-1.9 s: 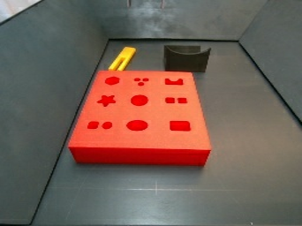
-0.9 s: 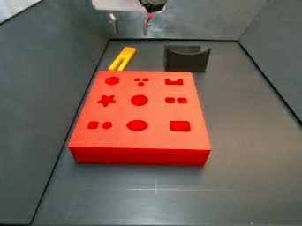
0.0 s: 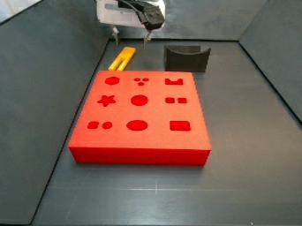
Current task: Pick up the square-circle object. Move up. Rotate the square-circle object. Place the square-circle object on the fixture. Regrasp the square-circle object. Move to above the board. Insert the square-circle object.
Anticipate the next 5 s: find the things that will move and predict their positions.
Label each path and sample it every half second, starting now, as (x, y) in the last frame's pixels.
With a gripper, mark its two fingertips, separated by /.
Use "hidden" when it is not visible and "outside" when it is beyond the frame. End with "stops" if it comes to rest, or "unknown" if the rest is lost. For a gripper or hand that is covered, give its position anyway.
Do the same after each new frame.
yellow square-circle peg: (122, 59) (122, 59) (120, 59) (118, 59) (118, 54) (118, 49) (122, 43) (126, 35) (123, 33) (120, 33) (119, 31)
gripper: (144, 49)/(121, 46) (144, 54)/(121, 50) (134, 56)/(120, 55) (130, 56)/(120, 55) (129, 56)/(119, 55) (129, 48)/(119, 47) (136, 40)/(125, 39) (142, 31)/(130, 31) (141, 32)/(131, 30) (139, 33)/(132, 30) (137, 33)/(134, 29)

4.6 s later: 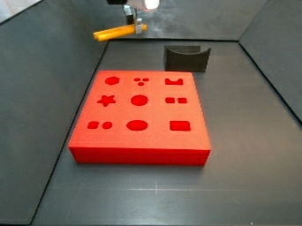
yellow square-circle peg: (120, 33) (119, 30) (120, 28) (122, 27) (125, 26) (130, 25) (134, 25) (134, 27) (134, 36) (135, 44) (135, 49)
gripper: (139, 33)/(133, 30) (137, 33)/(134, 29) (135, 33)/(136, 29) (133, 33)/(138, 29) (131, 33)/(140, 30) (130, 32)/(141, 30) (130, 32)/(142, 31) (129, 33)/(141, 33) (130, 45)/(141, 44) (130, 52)/(141, 52) (126, 57)/(147, 57)

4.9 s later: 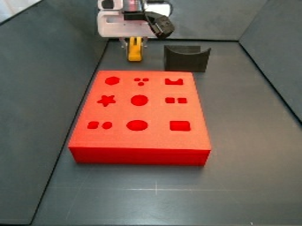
gripper: (130, 57)/(141, 56) (124, 52)/(149, 50) (123, 38)/(149, 36) (122, 32)/(148, 29) (124, 37)/(147, 31) (127, 38)/(144, 30) (131, 39)/(140, 29) (136, 39)/(135, 29) (141, 38)/(131, 30) (145, 37)/(127, 31) (148, 35)/(124, 33)

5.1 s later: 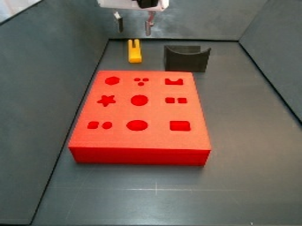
yellow square-circle peg: (134, 51) (134, 51) (134, 51) (134, 51) (135, 51) (135, 48) (135, 39) (135, 26) (134, 14) (133, 2) (143, 5)
gripper: (148, 35)/(124, 33) (149, 34)/(122, 34) (148, 40)/(122, 40) (148, 50)/(123, 50) (148, 56)/(123, 56) (142, 57)/(131, 57) (142, 45)/(130, 45) (142, 32)/(130, 32) (142, 19)/(129, 19) (141, 3)/(128, 4) (151, 10)/(137, 10)

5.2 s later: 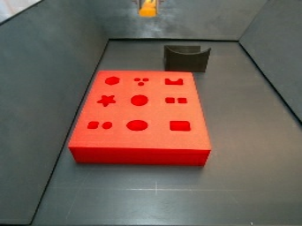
yellow square-circle peg: (149, 7) (164, 14) (181, 14) (188, 10) (190, 10) (188, 14) (188, 24) (186, 44) (184, 52) stops
gripper: (157, 14)/(143, 14) (173, 21)/(159, 21) (188, 23)/(173, 23) (202, 11)/(187, 12) (202, 10)/(187, 10) (202, 9)/(186, 9) (200, 18)/(185, 18) (197, 41)/(183, 41) (206, 46)/(175, 45) (212, 21)/(178, 20) (207, 9)/(172, 7)

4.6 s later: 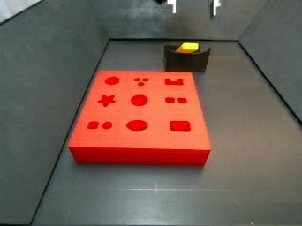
gripper: (213, 16)/(179, 15) (202, 9)/(167, 7) (184, 9)/(149, 7) (164, 33)/(131, 29) (160, 52)/(133, 42) (158, 55)/(138, 39) (154, 56)/(144, 36) (151, 56)/(149, 33) (158, 56)/(158, 32) (171, 56)/(171, 32) (182, 57)/(181, 32)

